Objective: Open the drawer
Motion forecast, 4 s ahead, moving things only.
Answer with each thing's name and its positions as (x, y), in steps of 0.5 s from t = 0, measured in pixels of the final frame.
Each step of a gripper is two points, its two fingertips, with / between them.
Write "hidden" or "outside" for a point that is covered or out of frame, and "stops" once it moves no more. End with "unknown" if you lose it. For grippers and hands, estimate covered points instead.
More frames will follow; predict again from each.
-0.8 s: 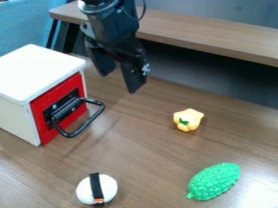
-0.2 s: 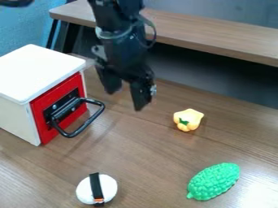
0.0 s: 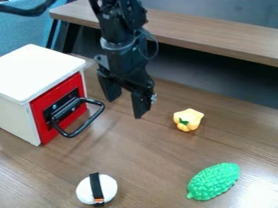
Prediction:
wooden drawer with red front and black handle: (38, 99) (38, 99) (38, 99) (38, 99) (38, 99) (49, 103) (63, 108) (71, 112) (71, 112)
black robot gripper: (114, 99)/(139, 117) (105, 114)/(129, 131) (91, 111)/(113, 127) (83, 110)/(105, 126) (83, 119)/(104, 132) (97, 129)/(118, 143) (115, 140)/(137, 156) (124, 140)/(146, 157) (125, 135)/(147, 153)

